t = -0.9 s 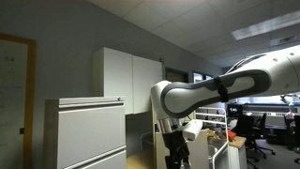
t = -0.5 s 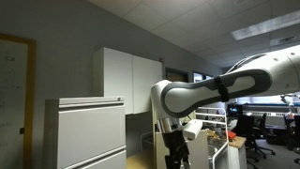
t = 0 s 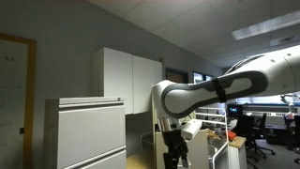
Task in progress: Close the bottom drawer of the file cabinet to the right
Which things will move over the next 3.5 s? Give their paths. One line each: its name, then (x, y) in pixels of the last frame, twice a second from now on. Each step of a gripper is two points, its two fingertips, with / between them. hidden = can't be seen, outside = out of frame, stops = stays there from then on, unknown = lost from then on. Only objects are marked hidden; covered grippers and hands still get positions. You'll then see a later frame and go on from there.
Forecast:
beige file cabinet drawer: (180, 152) (180, 152) (180, 152) (180, 151) (178, 146) (176, 142) (175, 140) (175, 139)
gripper: (186, 167)/outside (173, 156)/(165, 164) (169, 150)/(166, 153) (163, 144)/(163, 144) (163, 138)/(162, 139) (165, 130)/(165, 130) (166, 127)/(166, 127) (165, 126)/(165, 126)

